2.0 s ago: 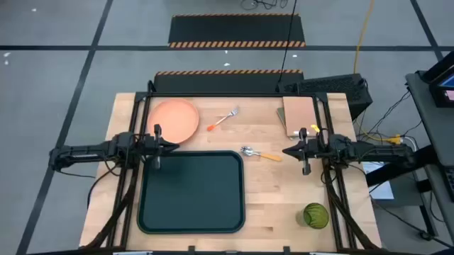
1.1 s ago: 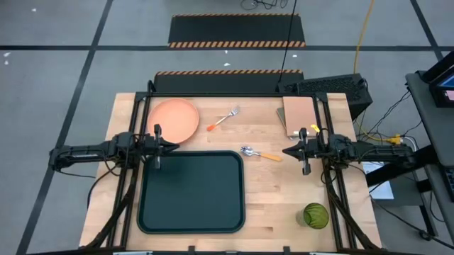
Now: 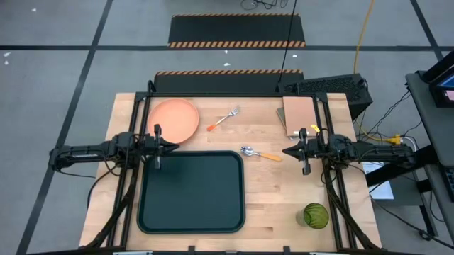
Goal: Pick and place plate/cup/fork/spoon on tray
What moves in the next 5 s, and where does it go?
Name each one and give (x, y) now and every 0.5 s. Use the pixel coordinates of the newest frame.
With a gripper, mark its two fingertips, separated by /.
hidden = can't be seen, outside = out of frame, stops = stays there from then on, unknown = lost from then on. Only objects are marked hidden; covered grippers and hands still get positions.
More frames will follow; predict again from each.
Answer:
robot's right gripper: (283, 152)/(283, 152) (283, 152)/(283, 152) (283, 152)/(283, 152) (283, 152)/(283, 152) (283, 152)/(283, 152) (286, 154)/(286, 154) (290, 150)/(290, 150) (282, 167)/(282, 167) (291, 197)/(291, 197) (307, 221)/(307, 221) (309, 231)/(312, 226)

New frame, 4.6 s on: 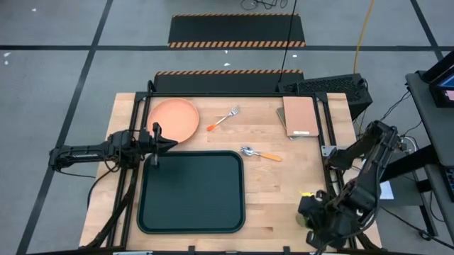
green glass cup: (313, 216) (313, 216) (313, 216) hidden hidden (279, 186) (252, 160) (231, 155) (222, 153) (218, 145) hidden
robot's left gripper: (178, 143)/(178, 143) (178, 143)/(178, 144) (178, 141)/(178, 142) (178, 140)/(178, 141) (176, 139)/(176, 140) (174, 135)/(174, 136) (172, 132)/(172, 132) (172, 132)/(172, 132) (180, 136)/(180, 137) (181, 134)/(181, 135) (180, 129)/(181, 129)
robot's right gripper: (308, 226)/(308, 225) (309, 230)/(312, 224) (307, 227)/(312, 221) (310, 226)/(314, 221) (308, 223)/(308, 222) (288, 205)/(288, 205) (257, 169)/(257, 169) (239, 169)/(239, 169) (231, 163)/(231, 163) (229, 153)/(229, 153) (229, 153)/(229, 153)

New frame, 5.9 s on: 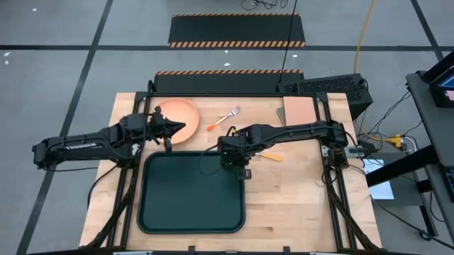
peach round plate: (173, 121) (173, 121) (173, 121) (173, 121) (173, 121) (173, 121) (173, 121) (172, 120) (172, 118) (173, 131) (175, 148)
robot's left gripper: (186, 124)/(186, 125) (186, 124)/(186, 125) (186, 124)/(186, 125) (185, 124)/(186, 126) (184, 125)/(185, 128) (187, 133)/(188, 136) (179, 133)/(183, 140) (181, 132)/(185, 141) (182, 135)/(184, 138) (180, 139)/(180, 139) (182, 156)/(182, 157)
robot's right gripper: (236, 161)/(236, 161) (236, 162)/(236, 160) (235, 165)/(235, 161) (235, 170)/(234, 165) (235, 163)/(235, 158) (236, 172)/(236, 166) (239, 169)/(240, 163) (245, 165)/(247, 160) (247, 162)/(248, 156) (246, 158)/(248, 152) (249, 158)/(250, 152)

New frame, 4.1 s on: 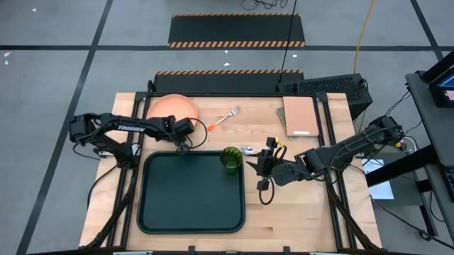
peach round plate: (172, 118) (173, 134) (175, 151) (181, 166) (193, 179) (202, 187) stops
robot's left gripper: (183, 136)/(183, 137) (181, 140)/(182, 140) (183, 164)/(183, 164) (190, 199)/(191, 199) (201, 215)/(201, 216) (203, 216)/(203, 218) (201, 217)/(201, 222) (201, 207)/(200, 215) (196, 147)/(198, 153) (193, 102)/(198, 107) (202, 97)/(207, 103)
robot's right gripper: (246, 160)/(248, 155) (246, 158)/(248, 152) (249, 158)/(251, 153) (251, 169)/(253, 164) (253, 175)/(254, 169) (254, 179)/(255, 173) (255, 181)/(256, 175) (256, 177)/(257, 172) (258, 161)/(260, 156) (258, 147)/(260, 143) (259, 144)/(261, 139)

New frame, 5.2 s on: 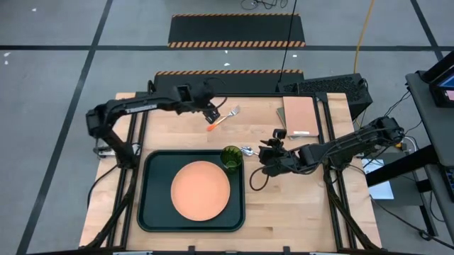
fork with orange handle: (223, 119) (223, 119) (223, 119) (223, 119) (223, 119) (223, 119) (218, 117) (206, 124) (191, 148) (174, 179) (165, 193)
robot's left gripper: (207, 99)/(213, 106) (218, 112)/(223, 120) (219, 111)/(224, 119) (223, 112)/(227, 121) (226, 113)/(230, 121) (225, 114)/(227, 117) (221, 114)/(221, 115) (212, 119)/(212, 119) (192, 142)/(192, 142) (174, 166)/(174, 166) (166, 184)/(167, 185)
robot's right gripper: (259, 145)/(261, 140) (260, 148)/(262, 143) (263, 148)/(264, 144) (261, 149)/(262, 144) (260, 149)/(262, 144) (260, 149)/(262, 144) (260, 149)/(262, 144) (260, 148)/(262, 144) (258, 148)/(259, 144) (254, 152)/(255, 147) (254, 158)/(254, 153)

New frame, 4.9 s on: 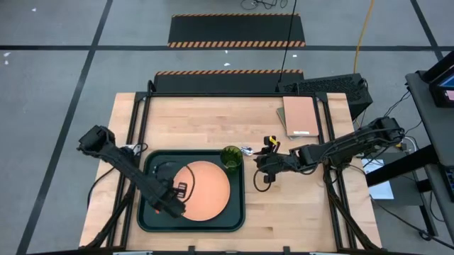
robot's left gripper: (165, 182)/(166, 182) (165, 185)/(166, 185) (168, 184)/(169, 184) (169, 183)/(170, 183) (167, 183)/(171, 183) (167, 171)/(172, 172) (176, 162)/(181, 165) (184, 155)/(189, 158) (190, 147)/(194, 151) (195, 144)/(199, 147) (198, 145)/(202, 148)
robot's right gripper: (253, 158)/(254, 153) (254, 159)/(254, 154) (254, 159)/(254, 154) (254, 159)/(254, 154) (254, 159)/(254, 154) (255, 159)/(256, 154) (260, 159)/(262, 153) (260, 155)/(262, 148) (258, 157)/(260, 151) (259, 155)/(259, 153) (260, 145)/(261, 144)

